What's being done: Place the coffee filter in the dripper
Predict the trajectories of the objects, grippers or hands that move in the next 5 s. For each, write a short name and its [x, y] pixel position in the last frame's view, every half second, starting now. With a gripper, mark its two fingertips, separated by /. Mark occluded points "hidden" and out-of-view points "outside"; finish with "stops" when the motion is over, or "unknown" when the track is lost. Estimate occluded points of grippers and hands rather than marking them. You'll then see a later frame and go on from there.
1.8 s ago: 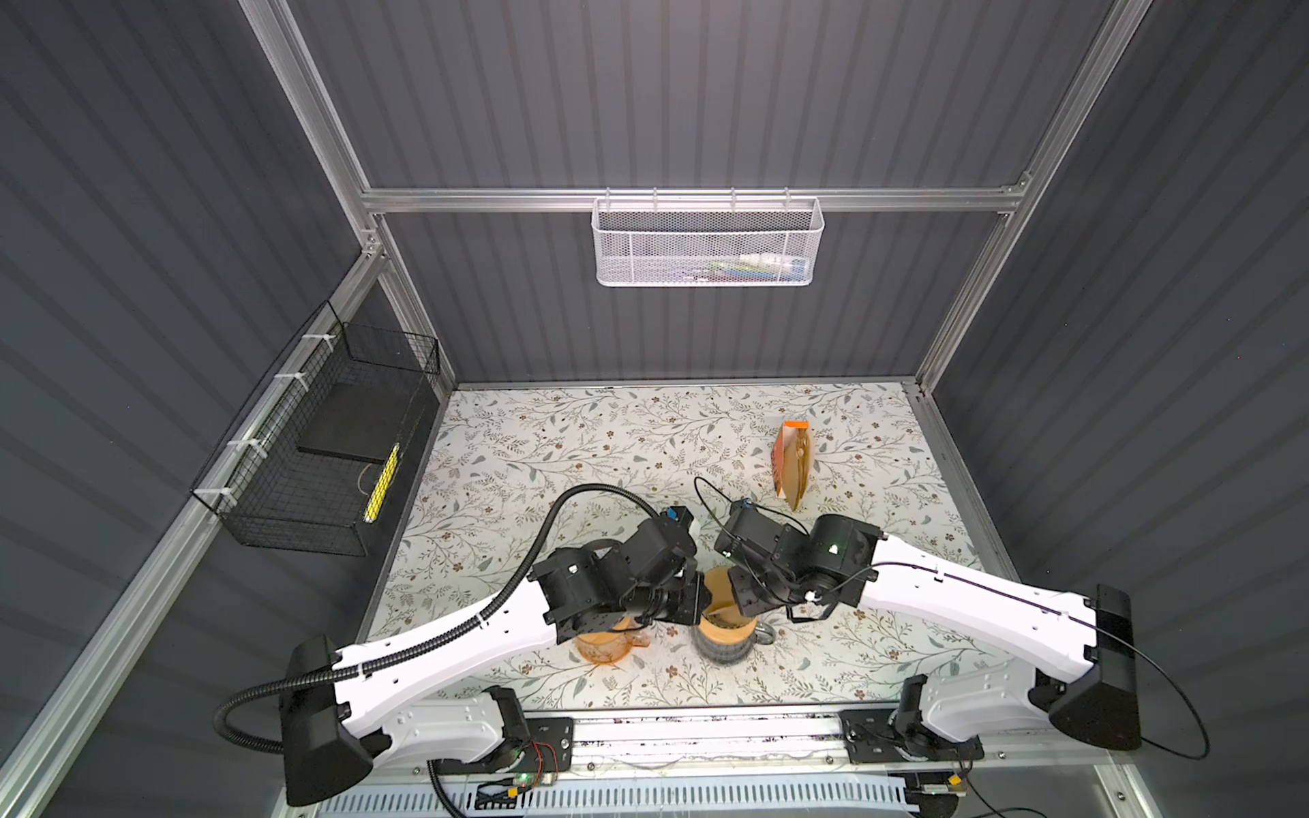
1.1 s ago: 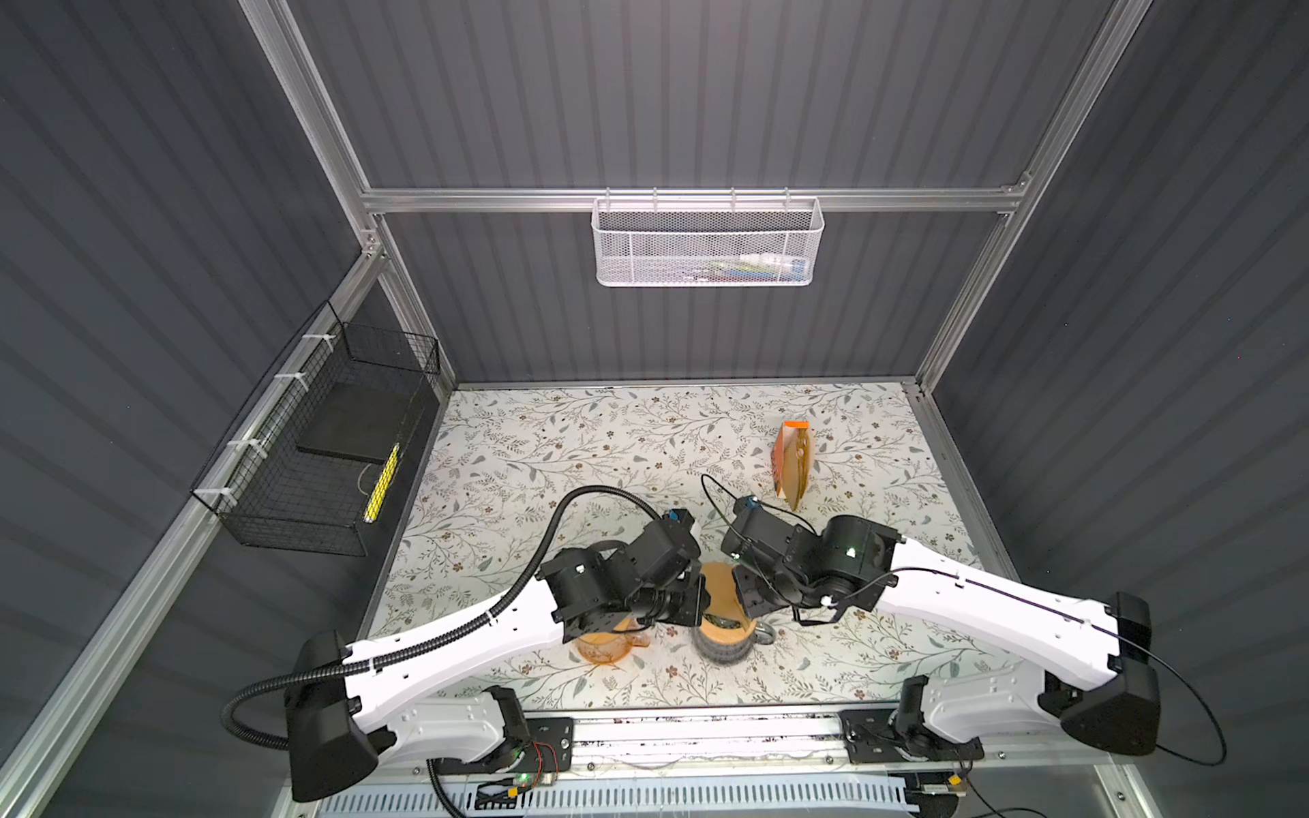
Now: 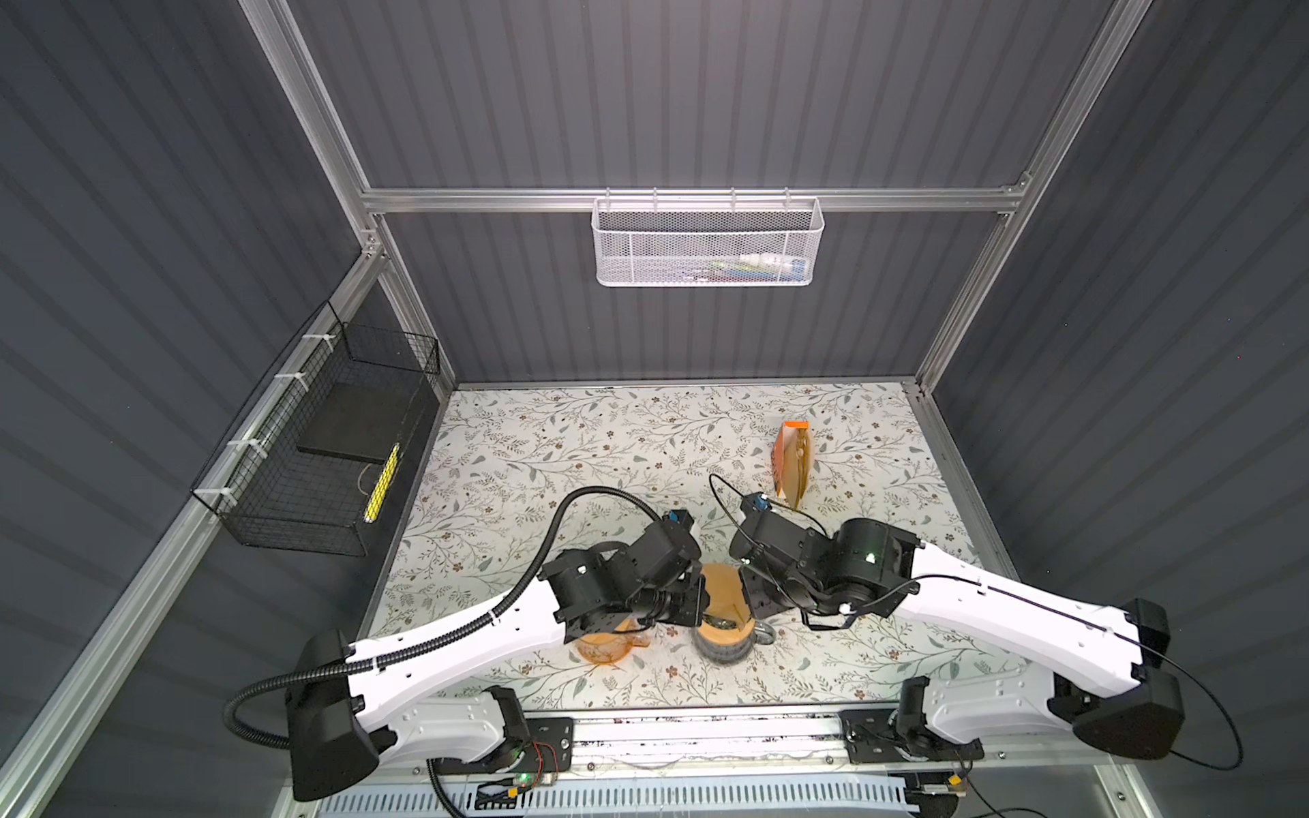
robot's left gripper: [701, 601]/[708, 602] [709, 591]/[716, 592] [708, 593]/[715, 593] [705, 597]/[712, 598] [703, 600]/[710, 601] [703, 597]/[710, 598] [702, 598]/[710, 599] [703, 598]/[710, 599] [710, 595]/[718, 596] [726, 605]/[733, 607] [724, 615]/[731, 617]

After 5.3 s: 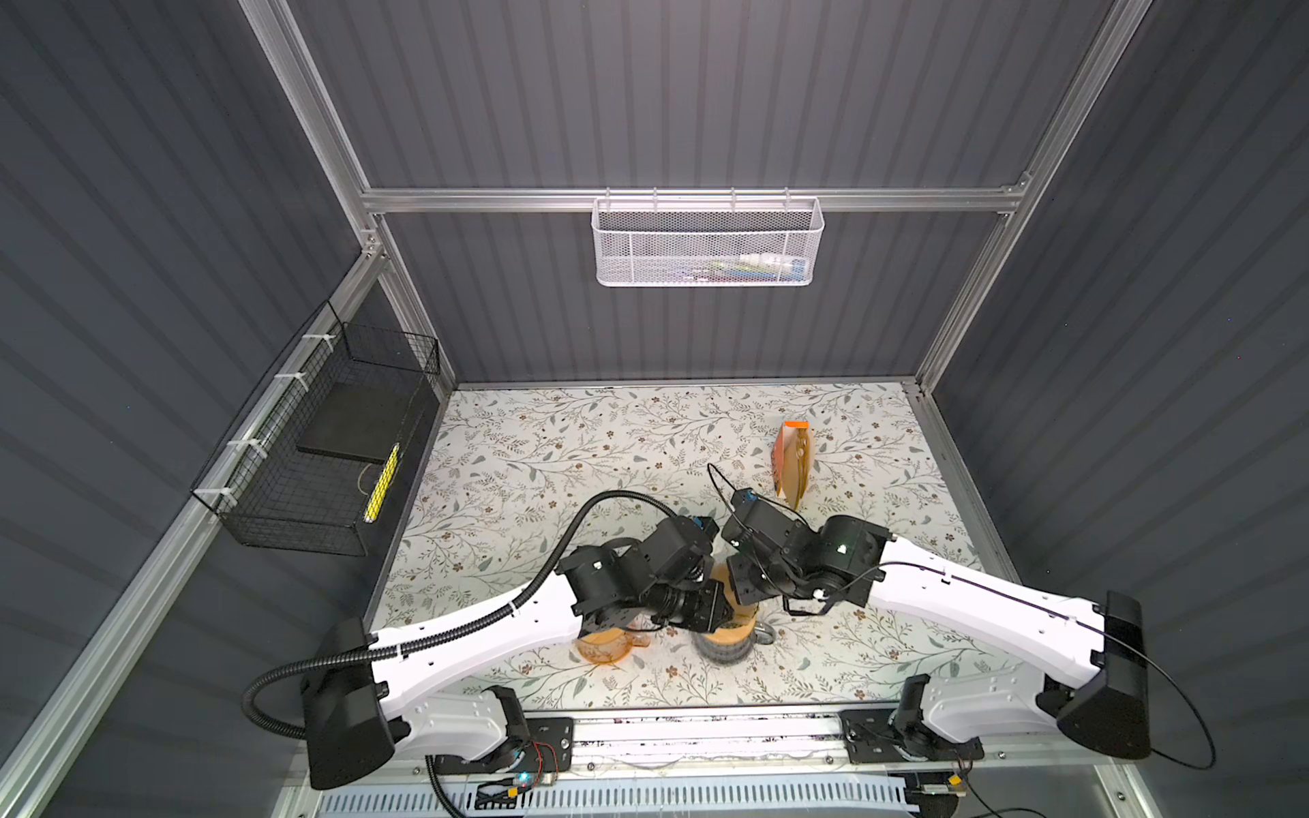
robot's left gripper: [725, 614]/[732, 616] [725, 615]/[732, 617] [722, 612]/[729, 613] [716, 598]/[724, 600] [711, 603]/[719, 605] [709, 607]/[717, 608] [709, 606]/[717, 608] [707, 602]/[715, 603] [706, 596]/[713, 597] [653, 531]/[693, 532] [584, 497]/[649, 495]
robot's right gripper: [735, 575]/[742, 573] [734, 579]/[741, 577] [732, 579]/[739, 577] [744, 581]/[750, 579] [751, 598]/[758, 596] [750, 601]/[756, 599] [747, 599]/[753, 597] [745, 594]/[754, 592] [744, 591]/[755, 589] [767, 561]/[781, 559] [812, 526]/[867, 527]

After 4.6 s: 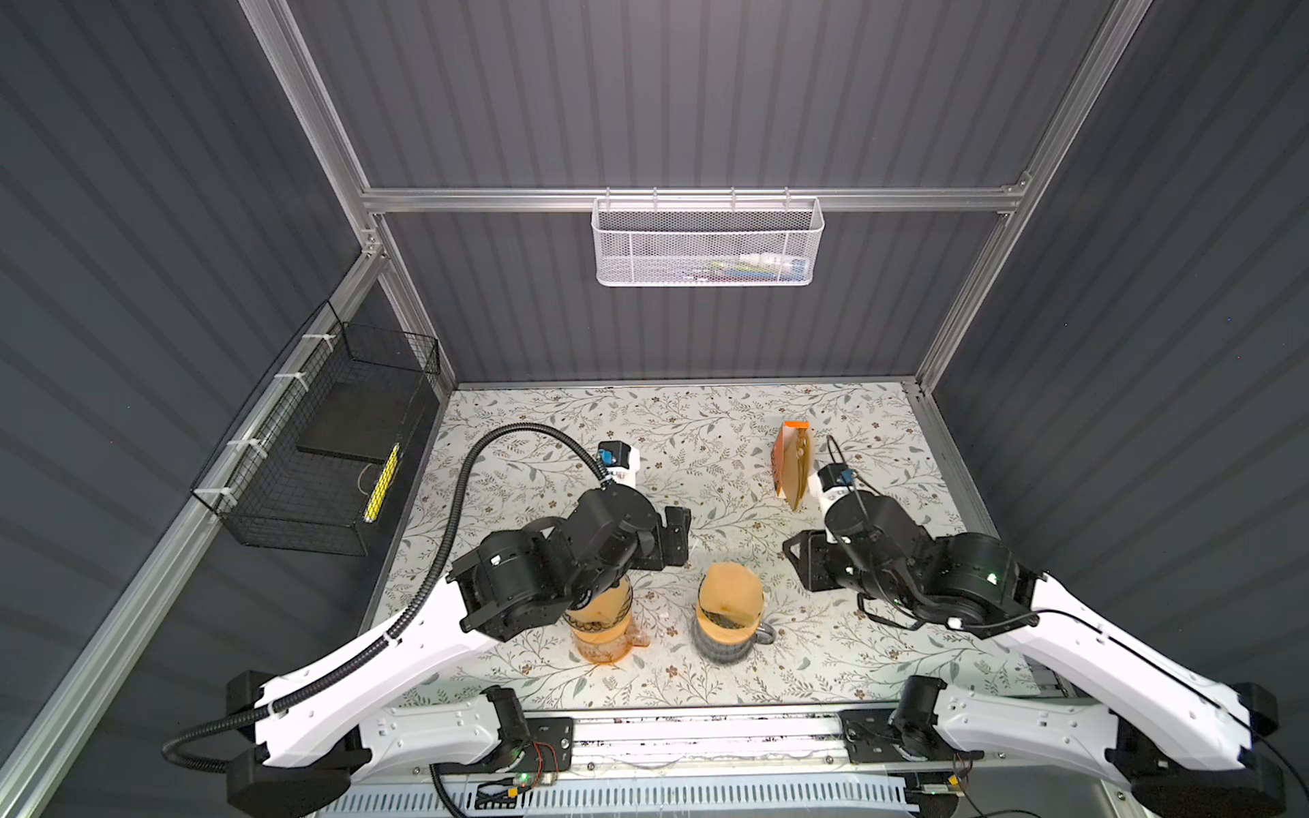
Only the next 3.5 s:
robot's left gripper: [627, 514]/[687, 516] [560, 493]/[624, 487] [501, 487]/[562, 473] [490, 498]/[544, 482] [468, 498]/[520, 481] [482, 508]/[530, 495] [497, 502]/[544, 494] [503, 501]/[549, 495]
robot's right gripper: [785, 546]/[802, 545] [820, 523]/[876, 524] [851, 503]/[904, 516] [870, 494]/[919, 514] [869, 501]/[918, 517] [867, 482]/[916, 495] [855, 487]/[904, 494] [854, 481]/[903, 487]

